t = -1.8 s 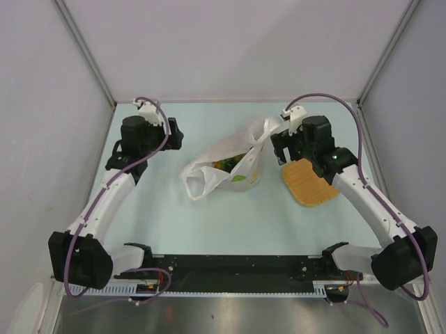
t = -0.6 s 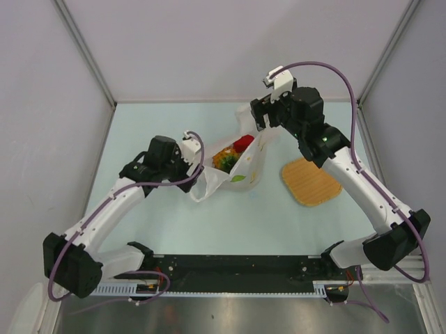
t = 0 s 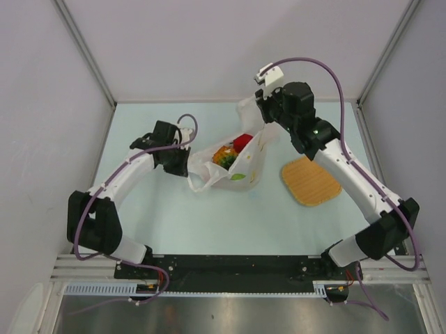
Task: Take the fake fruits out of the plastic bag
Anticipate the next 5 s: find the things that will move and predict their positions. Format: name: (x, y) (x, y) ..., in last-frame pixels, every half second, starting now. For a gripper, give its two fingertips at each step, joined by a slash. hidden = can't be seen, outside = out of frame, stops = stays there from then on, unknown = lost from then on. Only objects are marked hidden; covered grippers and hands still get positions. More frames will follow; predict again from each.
white plastic bag: (236, 153) (226, 129) (226, 127) (221, 120) (205, 122) (193, 127) (198, 129) (198, 128) (200, 125) (204, 123) (208, 125)
fake pineapple: (225, 157) hidden (216, 135) hidden hidden (184, 134) (185, 146) (189, 144) (192, 138) (196, 131) (195, 134)
yellow-green fake mango: hidden hidden hidden hidden hidden (184, 135) (187, 136) (189, 132) (194, 128) (198, 124) (200, 127)
woven orange tray: (311, 180) (311, 180) (311, 180) (311, 180) (311, 180) (311, 180) (312, 180) (312, 180) (311, 179) (299, 174) (272, 179)
robot's left gripper: (186, 175)/(186, 175) (165, 83)/(165, 83) (176, 162)/(194, 157) (188, 150)/(188, 150) (157, 67)/(157, 67) (174, 147)/(174, 147) (180, 142)/(180, 142) (180, 138)/(180, 138) (182, 128)/(182, 128) stops
robot's right gripper: (258, 102)/(261, 100) (239, 48)/(239, 48) (232, 60)/(232, 60) (232, 64)/(232, 64) (225, 48)/(225, 48) (229, 126)/(236, 122) (275, 141)/(290, 133) (273, 185)/(283, 172) (283, 189)/(289, 179) (280, 186)/(280, 186) (261, 196)/(261, 196)

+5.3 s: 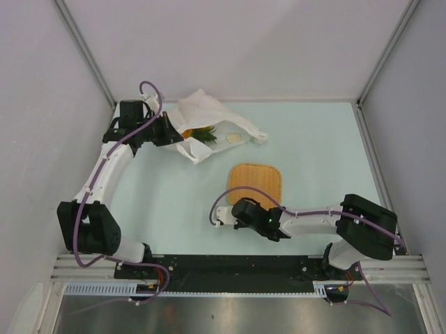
white plastic bag: (210, 127) (209, 127) (198, 132) (194, 136) (194, 139) (195, 141) (197, 140) (199, 137) stops
fake pineapple: (195, 135) (195, 138) (195, 146) (192, 146) (194, 149) (195, 148) (195, 146) (197, 141) (201, 140) (208, 144) (226, 153)
robot's left gripper: (183, 138)/(183, 138) (181, 142)/(181, 142) (181, 155)/(181, 155) (182, 168)/(182, 168) (180, 167)/(180, 167) (182, 166)/(182, 166) (182, 161)/(182, 161) (184, 155)/(184, 155) (185, 148)/(185, 148) stops
robot's right gripper: (246, 210)/(246, 210) (246, 216)/(249, 200) (220, 161)/(222, 158) (206, 140)/(212, 136) (206, 146)/(216, 138) (210, 150)/(220, 141) (214, 148)/(214, 148) (212, 139)/(212, 139) (222, 142)/(222, 142) (232, 134)/(232, 134) (251, 144)/(251, 144)

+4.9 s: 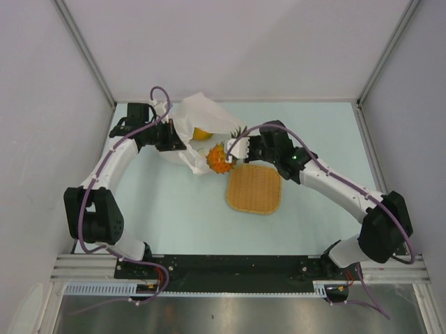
fake pineapple: (224, 153) (237, 152) (246, 154) (247, 157) (247, 161) (248, 165) (250, 169) (251, 172) stops
robot's left gripper: (186, 148)/(186, 148) (186, 148)/(186, 148) (186, 149)/(186, 149) (187, 149)/(187, 149) (187, 149)/(187, 149) (187, 150)/(187, 150) (187, 150)/(187, 150) (188, 150)/(188, 150) (191, 145)/(191, 145) (200, 132)/(200, 132) (201, 135)/(201, 135)
robot's right gripper: (248, 140)/(248, 140) (259, 145)/(259, 145) (262, 143)/(262, 143) (263, 146)/(263, 146) (259, 151)/(259, 151) (261, 155)/(261, 155) (264, 164)/(259, 153) (279, 157)/(283, 132) (256, 116)/(270, 99) (250, 132)/(263, 121) (246, 141)/(252, 138)

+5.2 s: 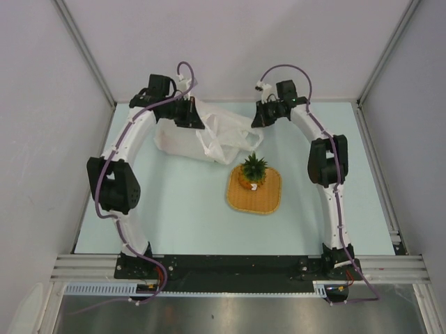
white plastic bag: (206, 134) (250, 120) (281, 127) (279, 133) (276, 131) (271, 129) (267, 129) (268, 127) (269, 127) stops
fake pineapple: (253, 173) (253, 173) (254, 176) (265, 188) (269, 196) (264, 196) stops
yellow-green fake mango: hidden hidden (269, 137) (272, 136) (276, 134) (278, 134) (280, 138) (282, 141) (281, 142) (278, 137) (272, 132)
robot's left gripper: (204, 128)/(204, 128) (240, 116)/(240, 116) (244, 132)/(244, 132) (255, 132)/(255, 132) (257, 129)/(257, 129) (252, 136)/(252, 136) (251, 135)/(251, 135) (251, 135)/(251, 135) (253, 136)/(253, 136) (252, 136)/(252, 136) (245, 132)/(245, 132)
robot's right gripper: (253, 126)/(253, 126) (312, 112)/(312, 112) (290, 121)/(300, 118) (265, 131)/(266, 130) (269, 128)/(270, 128) (271, 121)/(288, 115) (270, 134)/(288, 127) (271, 135)/(289, 128) (274, 139)/(292, 135) (274, 133)/(283, 130) (269, 120)/(279, 110)

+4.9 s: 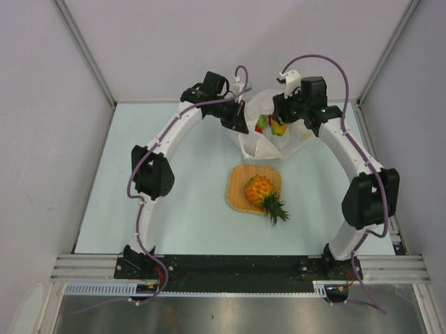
yellow-green fake mango: (279, 126) (264, 148) (269, 167) (270, 175) (271, 177) (267, 175) stops
robot's left gripper: (248, 132)/(248, 132) (246, 128)/(246, 128) (247, 123)/(247, 123) (247, 125)/(247, 125) (247, 126)/(247, 126) (247, 126)/(247, 126) (245, 129)/(245, 129) (240, 133)/(240, 133) stops
robot's right gripper: (274, 116)/(285, 110) (256, 151)/(257, 136) (263, 169)/(259, 156) (264, 175)/(262, 163) (265, 178)/(263, 165) (270, 169)/(271, 151) (271, 127)/(275, 121) (268, 120)/(285, 109) (269, 118)/(285, 109) (276, 115)/(280, 112) (275, 106)/(279, 104)

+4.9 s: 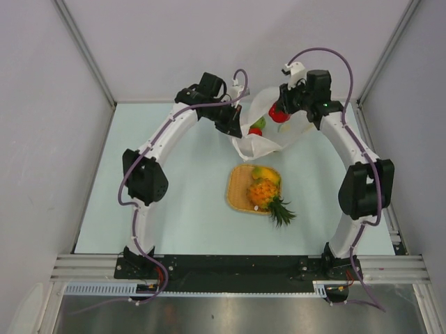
white plastic bag: (270, 125) (272, 123) (275, 121) (275, 121) (275, 120) (275, 120) (275, 120) (268, 123) (261, 131) (257, 134) (256, 132)
red bell pepper: (279, 113) (256, 157) (238, 186) (241, 184) (243, 182) (247, 176) stops
robot's left gripper: (242, 137)/(242, 137) (239, 135)/(239, 135) (235, 134)/(235, 134) (234, 134)/(234, 134) (234, 134)/(234, 134) (234, 134)/(234, 134) (234, 134)/(234, 134) (234, 133)/(234, 133) (230, 131)/(230, 131) (221, 146)/(221, 146) (223, 145)/(223, 145)
robot's right gripper: (277, 104)/(282, 102) (252, 143)/(254, 142) (234, 161)/(235, 161) (235, 172)/(240, 159) (235, 191)/(236, 169) (240, 185)/(240, 163) (237, 184)/(238, 161) (257, 122)/(267, 110) (253, 140)/(261, 134) (248, 124)/(265, 116) (246, 121)/(257, 117)

